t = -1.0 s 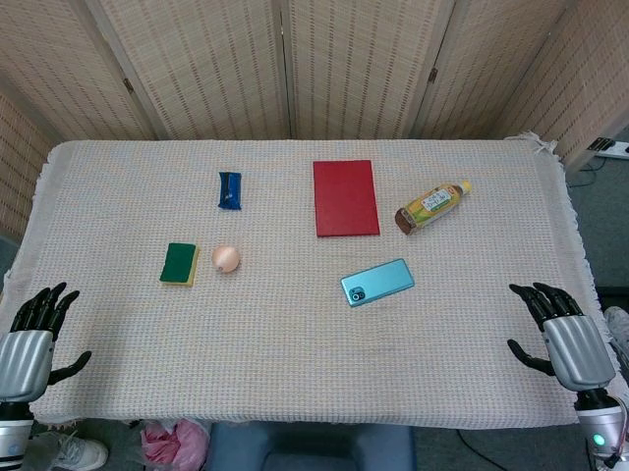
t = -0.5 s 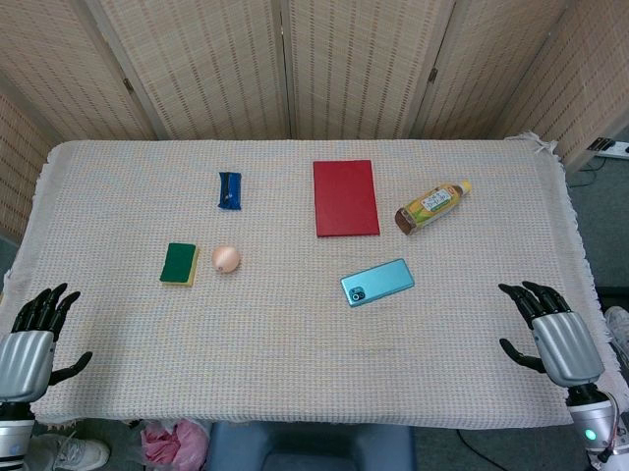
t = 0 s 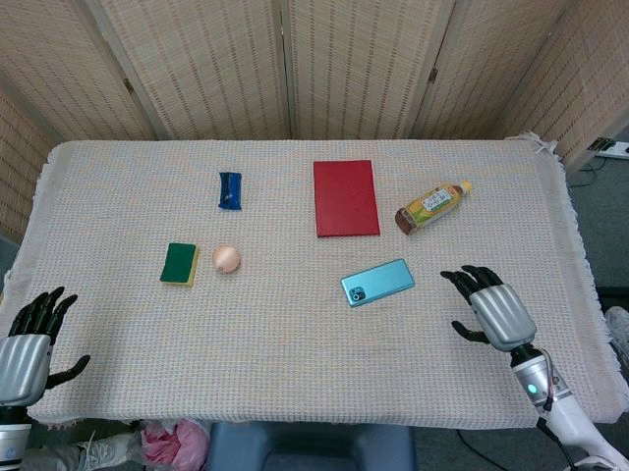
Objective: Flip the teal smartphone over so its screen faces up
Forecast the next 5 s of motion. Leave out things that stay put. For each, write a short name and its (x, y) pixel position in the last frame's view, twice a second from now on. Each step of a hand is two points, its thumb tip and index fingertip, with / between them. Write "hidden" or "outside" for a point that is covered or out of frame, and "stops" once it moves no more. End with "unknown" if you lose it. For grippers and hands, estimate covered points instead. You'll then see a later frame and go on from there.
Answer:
teal smartphone: (377, 283) (377, 283) (377, 283) (377, 283) (375, 281) (374, 278) (371, 262) (366, 260) (366, 271) (364, 258) (364, 258)
left robot hand: (88, 357)/(76, 296) (76, 363)/(62, 302) (73, 365)/(58, 304) (73, 365)/(58, 304) (72, 364)/(56, 304) (70, 364)/(54, 304) (72, 363)/(56, 303) (69, 364)/(53, 304) (73, 365)/(57, 304) (70, 364)/(54, 304) (71, 361)/(54, 300)
right robot hand: (453, 323)/(441, 274) (402, 304)/(388, 265) (388, 300)/(375, 267) (386, 298)/(374, 267) (383, 295)/(372, 265) (382, 291)/(374, 263) (379, 271)/(371, 255) (371, 269)/(361, 251) (376, 278)/(365, 254) (386, 256)/(372, 230) (440, 261)/(427, 233)

